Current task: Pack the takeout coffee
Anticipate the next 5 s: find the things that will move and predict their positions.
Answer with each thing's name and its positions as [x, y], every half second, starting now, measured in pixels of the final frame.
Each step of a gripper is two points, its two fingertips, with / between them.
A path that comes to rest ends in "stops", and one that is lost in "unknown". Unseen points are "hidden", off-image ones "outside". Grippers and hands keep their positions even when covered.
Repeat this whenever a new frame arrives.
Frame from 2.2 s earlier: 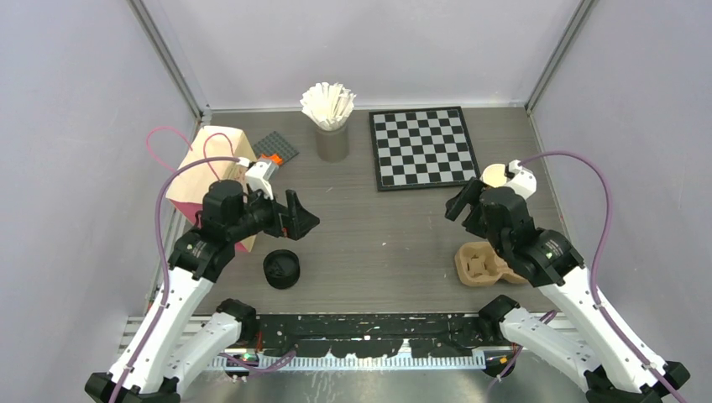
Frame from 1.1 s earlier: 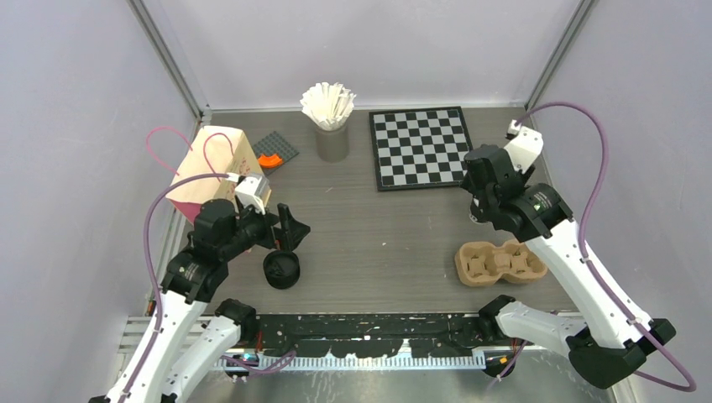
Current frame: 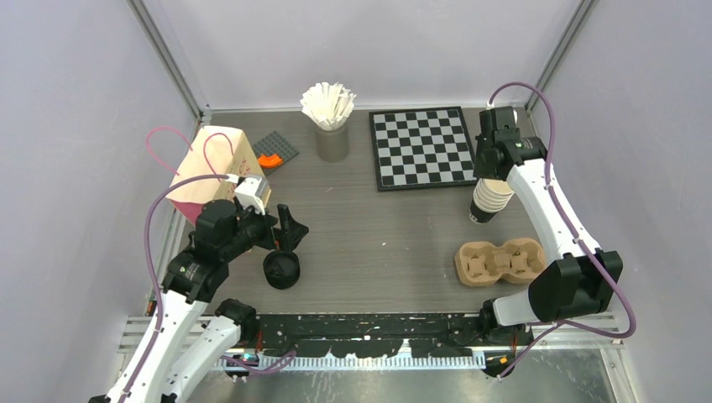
stack of paper cups: [489, 199] [490, 199] [491, 199] [489, 196] [490, 198] [495, 200] [493, 200] [464, 206] [441, 211] [430, 212] [421, 209]
green paper cup: [494, 186] [494, 186] [495, 186] [498, 187] [496, 188] [500, 189] [500, 189] hidden hidden [437, 200] [436, 189]
robot's left gripper: [278, 220]/[307, 227] [278, 220]/[307, 227] [278, 220]/[307, 227] [278, 220]/[307, 226] [277, 219]/[307, 226] [278, 220]/[307, 226] [278, 220]/[307, 227] [292, 220]/[317, 222] [335, 215]/[353, 208] [366, 211]/[377, 202] [385, 210]/[395, 203]
robot's right gripper: [482, 174]/[489, 175] [485, 174]/[488, 175] [489, 175]/[489, 175] [496, 170]/[496, 170] [494, 173]/[495, 173] [496, 170]/[496, 170] [495, 171]/[495, 171] [474, 176]/[474, 176] [431, 194]/[432, 194] [413, 212]/[413, 212] [414, 201]/[415, 201]

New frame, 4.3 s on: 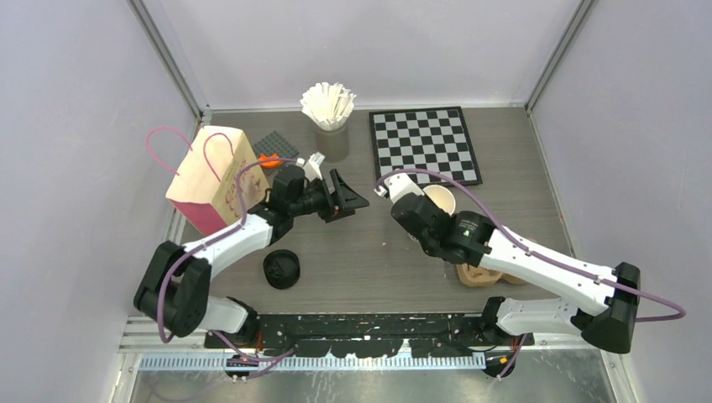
stack of paper cups: [434, 213] [425, 210] [415, 207] [406, 205] [406, 205] [406, 205] [406, 205] [406, 205] [406, 205] [417, 198] [459, 197]
green paper cup: [437, 205] [436, 194] [435, 183] [434, 172] [396, 196] [358, 222] [355, 229] stops
robot's left gripper: [355, 211]/[367, 202] [382, 209]/[392, 202] [385, 212]/[394, 207] [376, 211]/[386, 208] [300, 163]/[322, 161] [243, 189]/[271, 187] [234, 200]/[263, 199] [239, 207]/[267, 207] [240, 212]/[268, 213] [242, 213]/[270, 214] [249, 214]/[277, 216]
robot's right gripper: [422, 209]/[422, 209] [411, 208]/[411, 208] [415, 194]/[416, 194] [421, 174]/[422, 174] [378, 188]/[378, 188] [348, 229]/[348, 229] [347, 238]/[360, 220] [414, 178]/[442, 172] [416, 193]/[435, 189] [428, 192]/[432, 192] [477, 192]/[481, 192]

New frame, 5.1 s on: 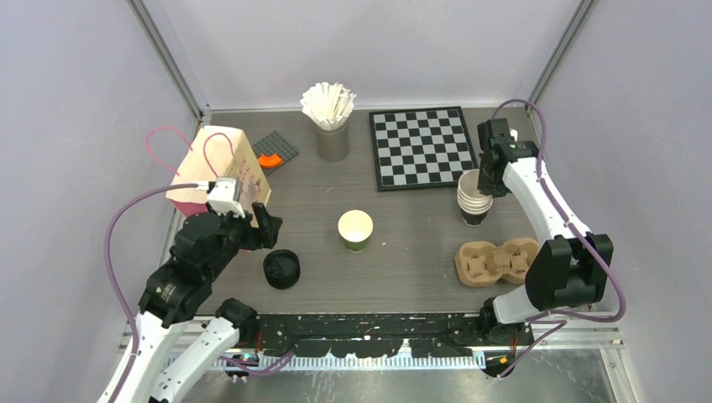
black cup lid: [281, 267] [281, 267] [281, 267] [281, 267] [281, 267] [281, 267] [281, 267] [282, 267] [288, 264] [294, 257] [300, 243]
robot's left gripper: [253, 215]/[281, 217] [272, 221]/[298, 224] [278, 228]/[300, 231] [286, 247]/[305, 246] [278, 247]/[296, 244] [290, 258]/[304, 257] [292, 262]/[303, 262] [297, 263]/[300, 263] [305, 258]/[305, 258] [306, 248]/[306, 248] [305, 240]/[305, 240]
robot's right gripper: [490, 195]/[493, 196] [489, 195]/[505, 197] [474, 180]/[494, 183] [426, 193]/[444, 192] [420, 198]/[437, 197] [422, 199]/[439, 196] [426, 197]/[443, 195] [429, 197]/[446, 195] [431, 201]/[448, 198] [416, 206]/[432, 202] [371, 224]/[386, 204]

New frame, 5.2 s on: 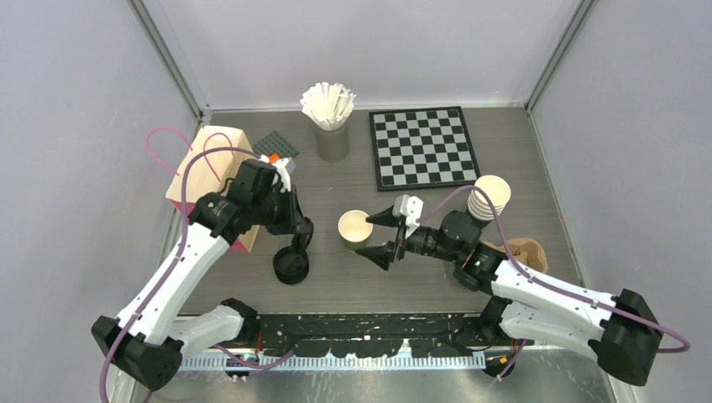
black cup lid: [303, 235] [319, 225] [326, 225] [327, 241] [325, 281] [325, 281] [325, 281] hidden hidden hidden [333, 260]
robot's left gripper: [309, 229]/[309, 229] [324, 216]/[325, 216] [328, 216]/[328, 216] [329, 216]/[329, 216] [304, 229]/[317, 227] [241, 206]/[277, 205] [218, 213]/[256, 213] [218, 215]/[256, 214] [219, 215]/[257, 214] [223, 219]/[261, 219] [247, 217]/[283, 217]
robot's right gripper: [356, 248]/[366, 218] [337, 246]/[345, 210] [327, 242]/[336, 205] [323, 238]/[332, 206] [337, 234]/[348, 214] [329, 270]/[349, 246] [323, 292]/[338, 264] [318, 294]/[331, 266] [316, 293]/[327, 267] [319, 294]/[331, 268] [326, 266]/[343, 241]

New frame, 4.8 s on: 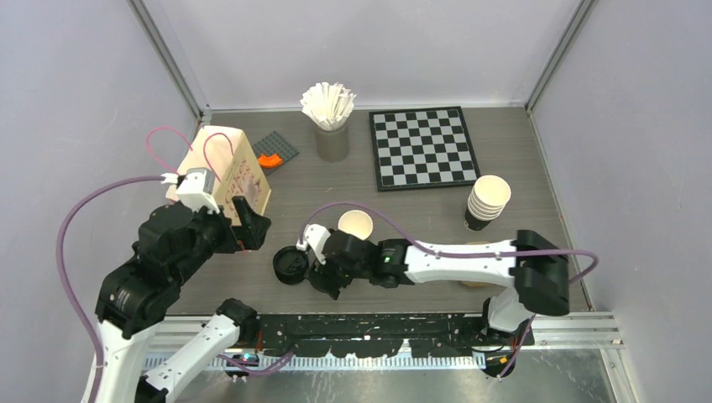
black cup lid: [324, 276] [354, 225] stops
robot's left gripper: [233, 219]/[270, 218] [274, 210]/[306, 209] [278, 203]/[300, 190] [288, 217]/[306, 205] [294, 218]/[310, 207] [300, 220]/[314, 208] [304, 220]/[317, 209] [320, 224]/[331, 215] [325, 223]/[337, 215] [328, 224]/[340, 217] [331, 224]/[342, 219]
robot's right gripper: [321, 285]/[334, 258] [351, 236]/[372, 216] [347, 230]/[367, 211] [345, 234]/[365, 214] [345, 233]/[366, 213] [346, 232]/[366, 212] [345, 232]/[366, 213] [344, 232]/[367, 212] [345, 234]/[368, 213] [347, 230]/[371, 211] [362, 214]/[373, 209]

